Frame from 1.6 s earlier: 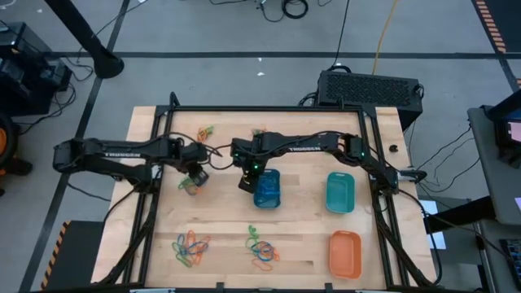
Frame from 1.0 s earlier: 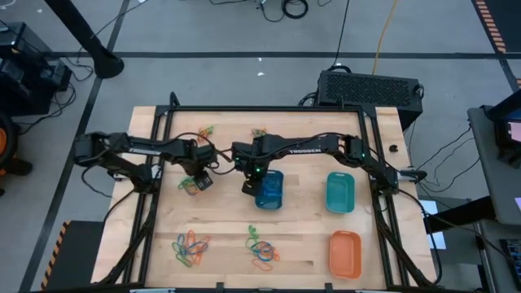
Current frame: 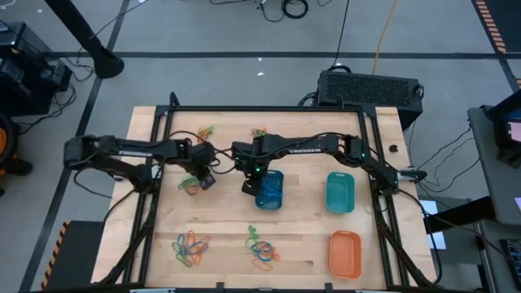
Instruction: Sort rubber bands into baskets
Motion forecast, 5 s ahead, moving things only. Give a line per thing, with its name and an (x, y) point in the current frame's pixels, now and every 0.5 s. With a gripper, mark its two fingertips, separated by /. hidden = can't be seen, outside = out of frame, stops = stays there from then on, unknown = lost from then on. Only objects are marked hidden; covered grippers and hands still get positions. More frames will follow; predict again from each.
blue rubber band: (199, 185) (208, 180) (214, 177) (212, 182) (211, 185) (212, 184) (214, 182) (216, 178) stops
robot's right gripper: (252, 186)/(253, 182) (232, 182)/(233, 178) (220, 181)/(221, 177) (217, 180)/(218, 175) (217, 185)/(217, 180) (217, 186)/(218, 182) (225, 190)/(226, 186) (220, 187)/(220, 184) (218, 184)/(218, 181) (218, 186)/(218, 183) (217, 180)/(218, 178)

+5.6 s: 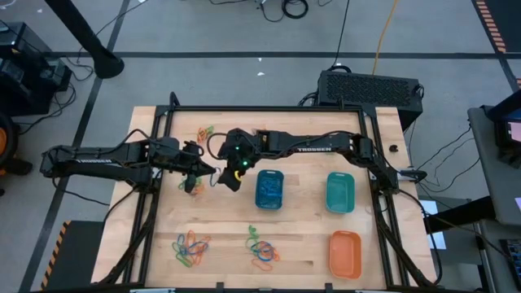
blue rubber band: (215, 177) (216, 177) (216, 178) (221, 178) hidden hidden hidden hidden (268, 195) stops
robot's left gripper: (216, 171)/(216, 171) (216, 171)/(216, 171) (215, 171)/(215, 171) (215, 170)/(215, 175) (210, 175)/(211, 184) (206, 174)/(207, 183) (206, 174)/(208, 183) (207, 173)/(208, 182) (202, 187)/(203, 195) (205, 196)/(207, 204) (220, 173)/(224, 181)
robot's right gripper: (218, 181)/(220, 178) (219, 185)/(220, 183) (216, 181)/(217, 178) (221, 179)/(221, 179) (247, 183)/(247, 183) (267, 186)/(267, 186) (271, 189)/(272, 186) (266, 184)/(269, 178) (263, 182)/(265, 176) (257, 185)/(258, 178) (269, 169)/(271, 162)

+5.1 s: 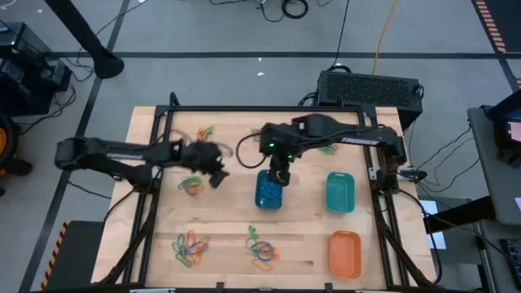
blue rubber band: (260, 135) (260, 135) (260, 135) (260, 135) (257, 135) (251, 140) (248, 153) (245, 166) (243, 176) (243, 180) (245, 180)
robot's left gripper: (225, 165)/(230, 172) (246, 135)/(253, 141) (250, 136)/(257, 141) (253, 137)/(256, 141) (247, 142)/(247, 143) (244, 141)/(244, 141) (238, 160)/(238, 160) (243, 168)/(243, 168) (240, 170)/(240, 170) (242, 171)/(242, 171) (243, 173)/(243, 173)
robot's right gripper: (272, 165)/(274, 158) (286, 161)/(289, 153) (289, 172)/(292, 164) (289, 171)/(292, 163) (289, 168)/(292, 160) (279, 159)/(282, 151) (250, 172)/(251, 164) (244, 177)/(245, 169) stops

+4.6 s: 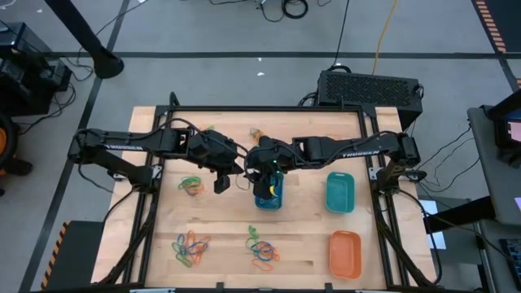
blue rubber band: (243, 181) (245, 180) (248, 177) (255, 185) (262, 192) hidden hidden hidden hidden hidden hidden
robot's left gripper: (243, 171)/(243, 171) (243, 173)/(243, 173) (243, 173)/(242, 176) (231, 169)/(230, 177) (216, 159)/(217, 167) (220, 176)/(220, 183) (209, 204)/(208, 211) (201, 232)/(200, 239) (189, 249)/(190, 256) (191, 243)/(191, 250) (189, 249)/(189, 249)
robot's right gripper: (245, 175)/(246, 168) (248, 176)/(249, 169) (249, 177)/(249, 177) (258, 184)/(258, 184) (267, 191)/(267, 191) (267, 194)/(268, 192) (262, 201)/(263, 197) (260, 215)/(260, 211) stops

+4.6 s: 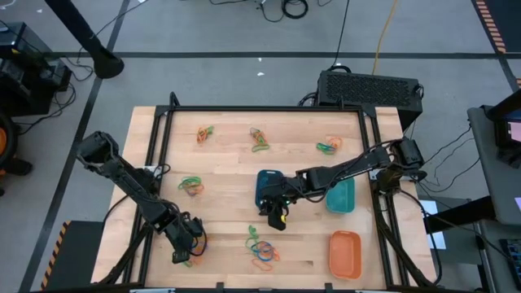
blue rubber band: (195, 247) (194, 244) (193, 240) (217, 220) (236, 209) (240, 211) (242, 211) (243, 212) (256, 196) (265, 187) (265, 187)
robot's left gripper: (191, 243)/(191, 251) (191, 250)/(191, 250) (186, 246)/(186, 246) (212, 223)/(212, 223) (232, 212)/(232, 212) (236, 213)/(236, 213) (236, 213)/(236, 213) (237, 211)/(236, 213) (229, 206)/(229, 215) (231, 200)/(231, 209) (231, 200)/(231, 209)
robot's right gripper: (259, 214)/(260, 209) (259, 212)/(259, 207) (256, 211)/(257, 206) (246, 206)/(246, 201) (240, 200)/(241, 192) (240, 211)/(241, 200) (241, 209)/(242, 204) (241, 208)/(241, 207) (258, 197)/(258, 197) (272, 183)/(272, 183) (270, 184)/(272, 181)

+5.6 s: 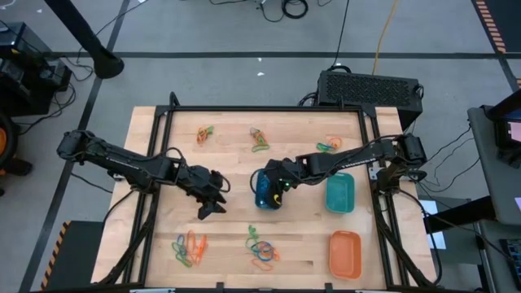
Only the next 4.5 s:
robot's left gripper: (225, 203)/(225, 212) (211, 206)/(210, 217) (212, 212)/(209, 223) (215, 211)/(212, 222) (216, 207)/(214, 218) (216, 207)/(215, 217) (216, 206)/(216, 216) (218, 201)/(219, 210) stops
robot's right gripper: (264, 190)/(267, 185) (253, 204)/(256, 198) (262, 256)/(263, 248) (264, 253)/(265, 246) (263, 249)/(264, 242) (267, 248)/(268, 242) (265, 247)/(265, 247) (266, 248)/(266, 241) (264, 253)/(265, 244) (264, 253)/(265, 245)

